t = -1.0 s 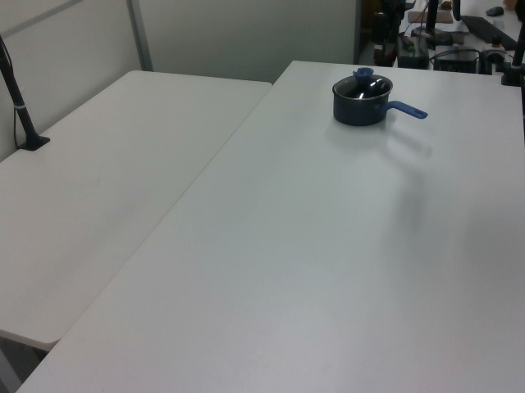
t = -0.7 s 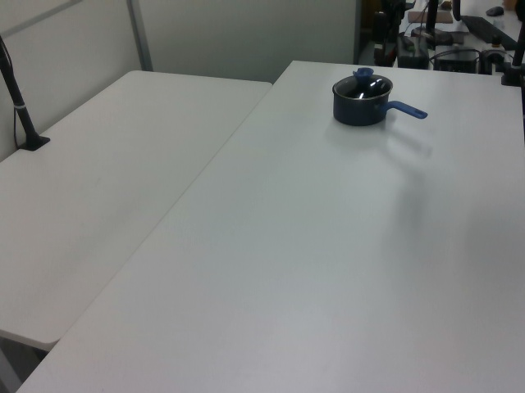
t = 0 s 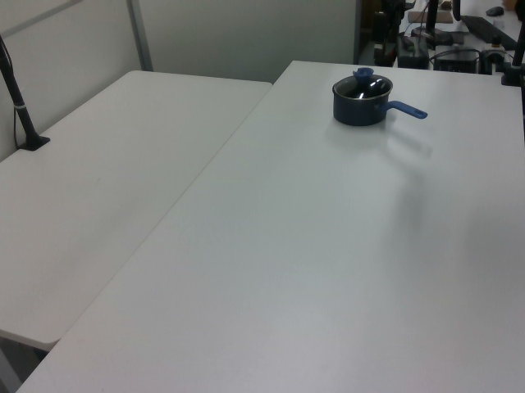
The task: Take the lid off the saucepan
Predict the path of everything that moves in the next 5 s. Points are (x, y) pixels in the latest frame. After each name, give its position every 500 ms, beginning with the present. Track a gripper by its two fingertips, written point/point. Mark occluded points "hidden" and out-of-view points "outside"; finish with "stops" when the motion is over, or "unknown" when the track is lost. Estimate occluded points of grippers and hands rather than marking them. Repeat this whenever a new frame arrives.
glass lid with blue knob: (363, 85) (363, 85) (363, 85) (363, 85) (363, 85) (364, 84) (361, 70) (373, 119) (371, 167) (364, 184) (363, 186)
gripper: (392, 43)/(379, 59) (399, 35)/(393, 51) (385, 43)/(373, 59) (377, 68)/(352, 75) (378, 73)/(352, 78) (373, 77)/(355, 81) (369, 59)/(350, 62) (380, 107)/(365, 115) (378, 161)/(365, 170) (377, 166)/(360, 180) (376, 124)/(355, 138)

